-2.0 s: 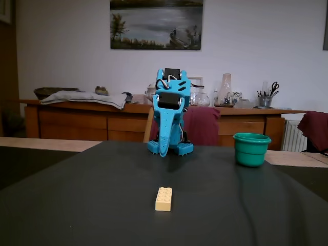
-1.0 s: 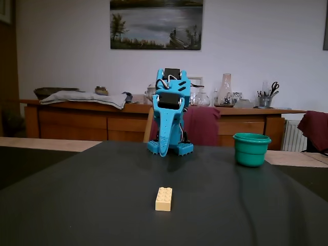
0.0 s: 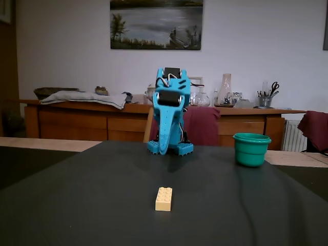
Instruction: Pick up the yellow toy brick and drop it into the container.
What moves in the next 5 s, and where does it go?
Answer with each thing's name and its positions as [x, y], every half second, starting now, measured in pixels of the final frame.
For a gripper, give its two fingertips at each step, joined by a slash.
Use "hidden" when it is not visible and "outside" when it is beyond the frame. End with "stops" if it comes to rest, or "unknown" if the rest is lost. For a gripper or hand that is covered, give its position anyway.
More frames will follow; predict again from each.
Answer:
yellow toy brick: [164, 199] [164, 199] [164, 199] [164, 199] [164, 199] [164, 199] [164, 199] [163, 199] [170, 190] [208, 144] [246, 99]
gripper: [163, 150]/[163, 149] [169, 129]/[169, 129] [178, 114]/[178, 114] [184, 135]/[185, 135] [176, 157]/[177, 157] [173, 172]/[174, 172] [162, 179]/[189, 180] [156, 206]/[183, 207] [156, 204]/[163, 205] [201, 142]/[208, 141] [242, 102]/[246, 102]

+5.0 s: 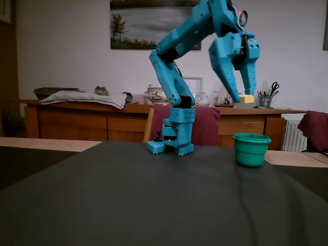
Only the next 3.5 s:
yellow toy brick: [246, 99] [253, 100] [258, 110] hidden hidden hidden hidden hidden
gripper: [242, 102]/[246, 102] [249, 103]/[253, 102] [253, 113]/[256, 112] [254, 122]/[258, 121] [254, 123]/[256, 122] [245, 33]/[245, 33] [188, 14]/[188, 14] [180, 49]/[180, 49]

